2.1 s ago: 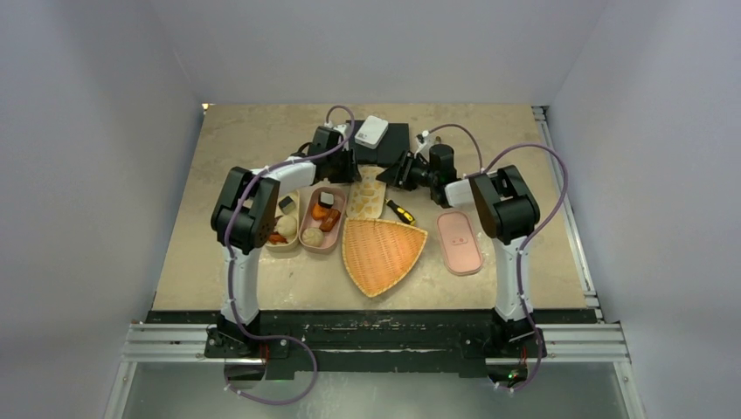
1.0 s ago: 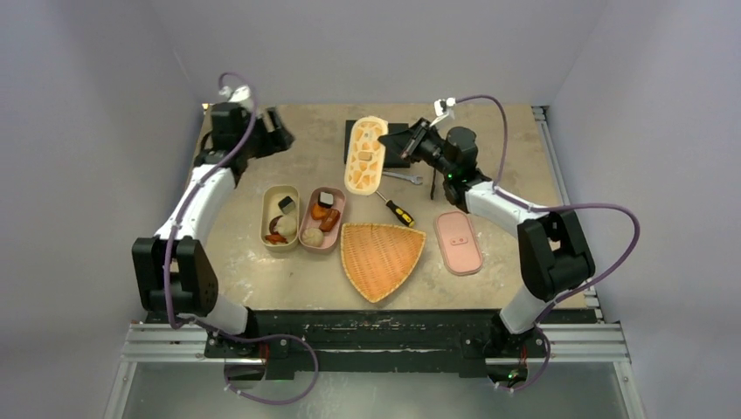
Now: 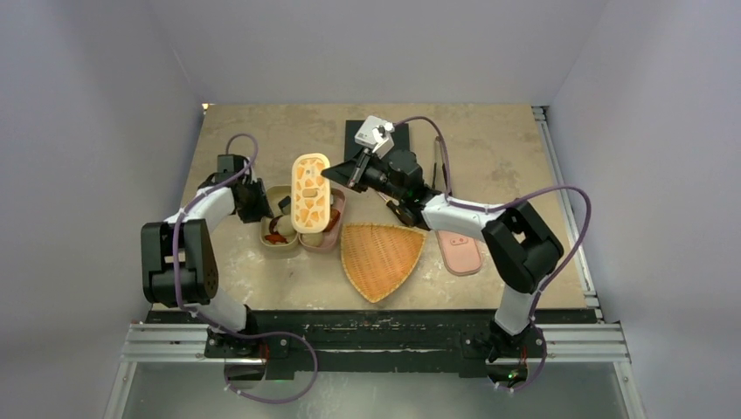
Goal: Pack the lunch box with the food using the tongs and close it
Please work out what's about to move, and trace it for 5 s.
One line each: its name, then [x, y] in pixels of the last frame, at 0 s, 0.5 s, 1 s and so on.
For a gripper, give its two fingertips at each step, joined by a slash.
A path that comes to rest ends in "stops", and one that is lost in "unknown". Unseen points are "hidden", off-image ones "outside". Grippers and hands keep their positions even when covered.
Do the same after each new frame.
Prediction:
cream lid with orange pattern: [310, 192] [321, 190] [331, 189] [334, 193] [337, 198] [338, 203] [331, 209] [325, 212] [362, 184] [380, 188] [383, 188]
cream lunch box with food: [279, 218] [288, 214] [296, 211] [302, 216] [309, 221] [315, 226] [316, 226] [316, 226] [320, 224] [320, 216] [324, 219]
pink lunch box with food: [323, 219] [332, 217] [340, 215] [345, 214] [351, 213] [357, 212] stops
triangular wicker tray: [381, 259] [387, 260] [394, 260] [397, 261] [401, 263] stops
robot's left gripper: [264, 218]/[272, 215] [279, 222]/[280, 222] [280, 216]/[282, 215] [291, 222]/[292, 222] [300, 228]/[304, 228] [288, 206]/[297, 204] [292, 213]/[300, 212] [286, 212]/[297, 210] [302, 235]/[304, 235] [299, 211]/[300, 212] [302, 219]/[304, 220]
robot's right gripper: [324, 172]/[325, 172] [340, 170]/[340, 170] [345, 169]/[346, 169] [349, 168]/[350, 168] [349, 171]/[350, 171] [352, 183]/[353, 183] [350, 185]/[351, 185] [338, 191]/[338, 191] [380, 168]/[381, 168] [397, 172]/[397, 172] [400, 171]/[401, 171]

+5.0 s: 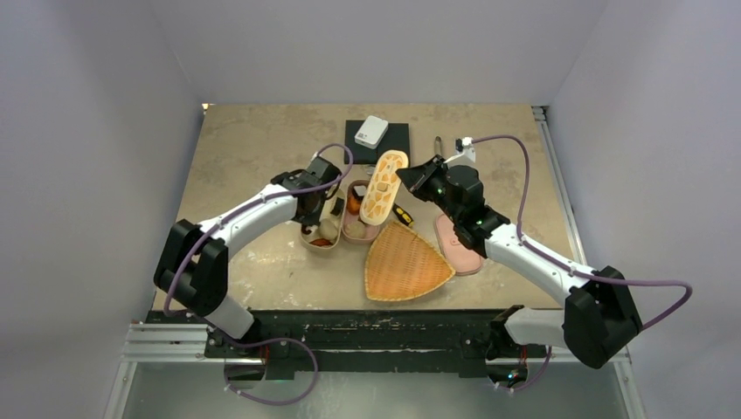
cream lunch box with food: [324, 219] [325, 215] [323, 214] [320, 212] [321, 213] [324, 215] [324, 215] [323, 214] [312, 204] stops
robot's left gripper: [303, 220]/[304, 221] [308, 220]/[309, 220] [294, 208]/[295, 208] [289, 205]/[291, 205] [297, 223]/[316, 223] [303, 188]/[323, 187] [298, 200]/[311, 200] [304, 213]/[306, 213] [292, 201]/[293, 201] stops

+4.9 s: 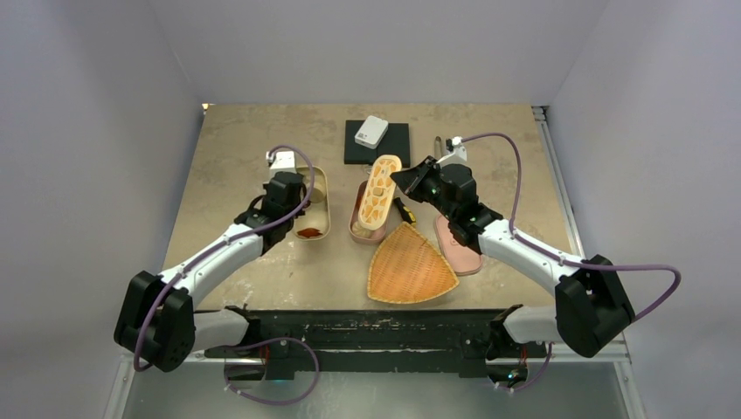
cream lid with orange pattern: [380, 192] [380, 191] [376, 192] [345, 211] [334, 216] [331, 215] [328, 213] [322, 215] [321, 217] [322, 218] [327, 219]
cream lunch box with food: [309, 203] [320, 208] [334, 218] stops
robot's left gripper: [290, 199]/[291, 199] [304, 203]/[305, 203] [319, 215]/[320, 215] [296, 201]/[316, 200] [294, 191]/[318, 190] [301, 194]/[322, 195] [302, 197]/[323, 198] [299, 207]/[320, 206] [292, 213]/[314, 210] [299, 230]/[318, 226] [309, 232]/[326, 227]
robot's right gripper: [394, 175]/[395, 175] [395, 174]/[396, 174] [392, 175]/[393, 175] [357, 192]/[358, 193] [344, 196]/[345, 196] [343, 196]/[344, 197] [343, 194]/[348, 197] [345, 189]/[358, 196] [347, 177]/[361, 182] [348, 176]/[363, 180] [344, 183]/[357, 186]

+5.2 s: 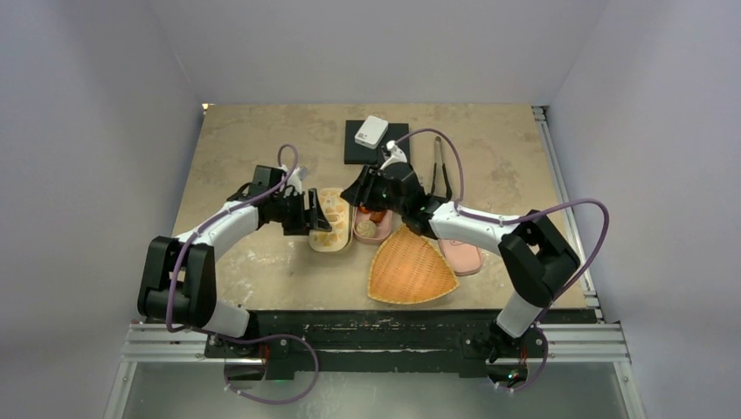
cream lid with orange pattern: [330, 219] [330, 220] [330, 221] [333, 219] [335, 214] [336, 209] stops
robot's left gripper: [313, 232]/[330, 228] [305, 227]/[320, 225] [312, 226]/[320, 225] [314, 225]/[320, 224] [319, 217]/[323, 216] [320, 211]/[325, 210] [322, 208]/[326, 207] [322, 205]/[327, 204] [324, 203]/[329, 202] [329, 204]/[333, 203] [326, 203]/[336, 202]
robot's right gripper: [343, 194]/[356, 196] [340, 218]/[350, 219] [342, 220]/[350, 221] [344, 220]/[347, 220] [347, 216]/[351, 217] [348, 212]/[351, 213] stops

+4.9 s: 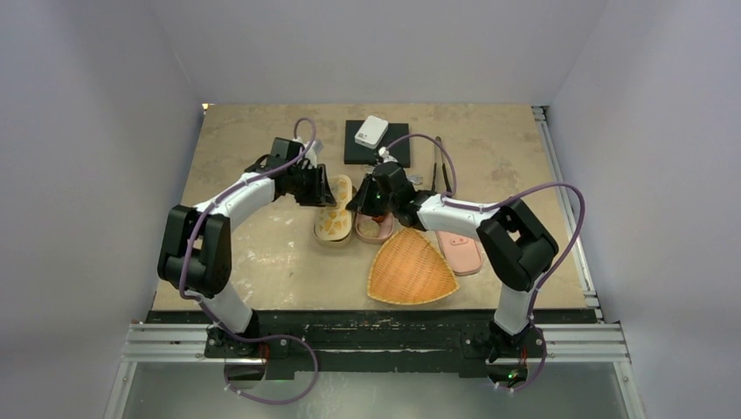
robot's left gripper: [327, 204]/[336, 203] [315, 194]/[332, 194] [314, 200]/[331, 200] [316, 206]/[333, 206] [317, 207]/[333, 207] [304, 209]/[323, 209] [308, 212]/[325, 212] stops
robot's right gripper: [348, 207]/[350, 208] [350, 214]/[356, 215] [349, 215]/[356, 217] [346, 223]/[352, 224] [342, 227]/[348, 228] [344, 223]/[356, 225] [343, 221]/[352, 223] [343, 225]/[350, 226] stops

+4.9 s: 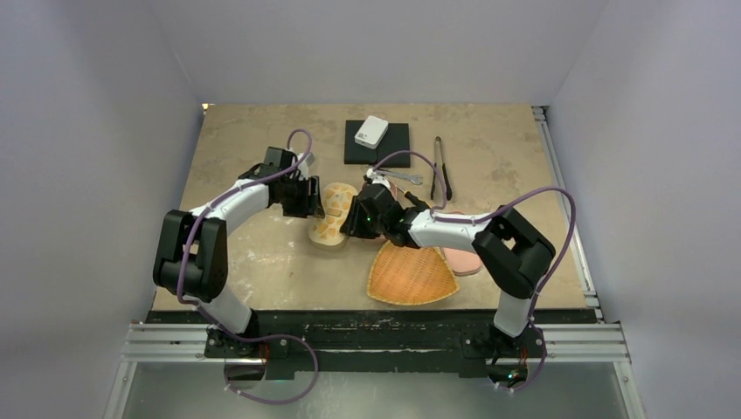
robot's left gripper: [309, 215]/[324, 215] [309, 215]/[323, 215] [309, 214]/[323, 215] [309, 214]/[324, 215] [309, 214]/[324, 215] [308, 212]/[325, 213] [313, 190]/[332, 191] [317, 196]/[333, 197] stops
robot's right gripper: [342, 230]/[350, 231] [341, 230]/[350, 232] [345, 202]/[357, 204] [351, 191]/[364, 193] [348, 193]/[359, 195] [349, 195]/[359, 197] [350, 195]/[359, 197] [345, 202]/[360, 205] [333, 224]/[349, 224] [332, 238]/[347, 239] [330, 241]/[342, 244]

